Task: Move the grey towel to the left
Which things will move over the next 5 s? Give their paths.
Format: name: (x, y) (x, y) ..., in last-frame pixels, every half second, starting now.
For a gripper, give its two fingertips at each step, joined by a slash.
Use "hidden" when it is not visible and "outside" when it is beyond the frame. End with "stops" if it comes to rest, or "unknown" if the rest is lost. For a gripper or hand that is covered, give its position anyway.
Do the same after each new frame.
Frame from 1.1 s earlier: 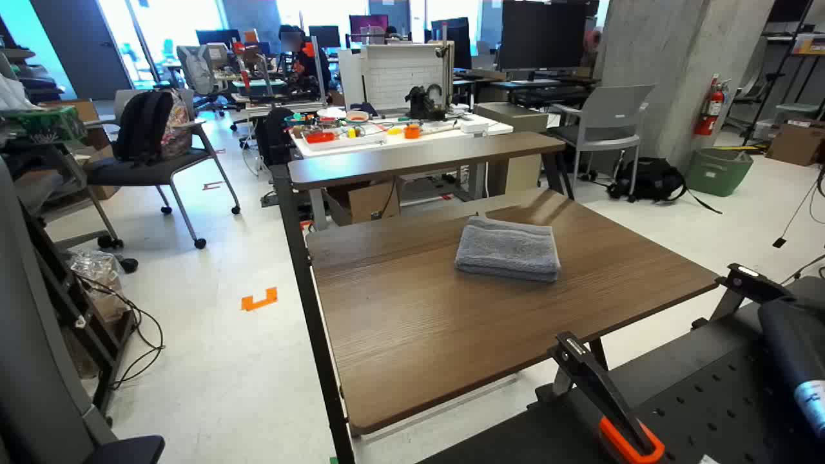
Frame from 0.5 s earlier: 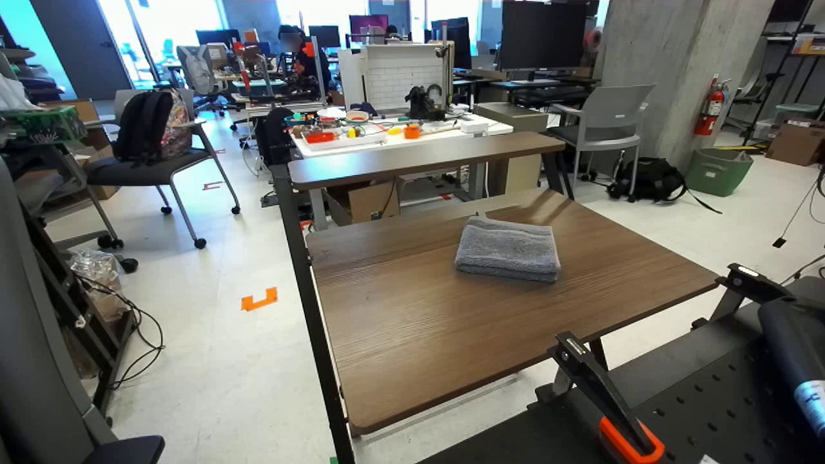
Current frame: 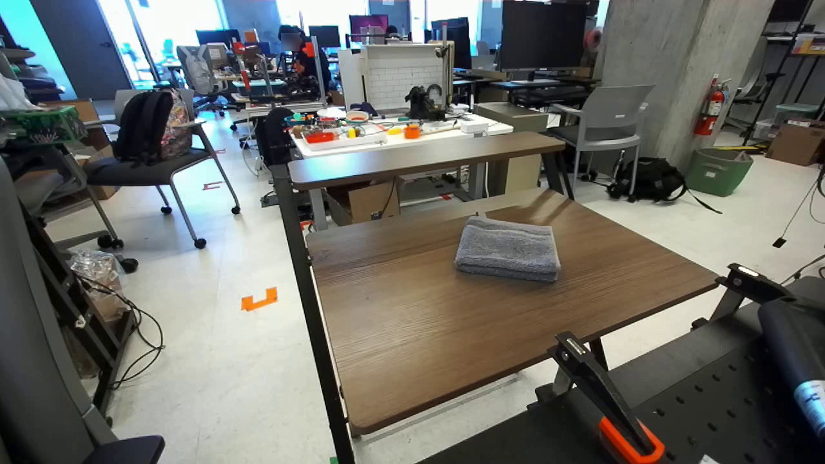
folded grey towel: (508, 249) (508, 249) (508, 249) (508, 249) (508, 249) (508, 249) (508, 249) (505, 249) (489, 253) (459, 266) (432, 277)
gripper: outside outside/(791, 63) (672, 109)/(613, 117) (602, 135)/(548, 138) (581, 168)/(532, 173) (580, 213)/(535, 221) (569, 233)/(526, 243) (547, 247)/(506, 259) (527, 255)/(488, 272) (494, 269)/(456, 291) (469, 280)/(430, 306)

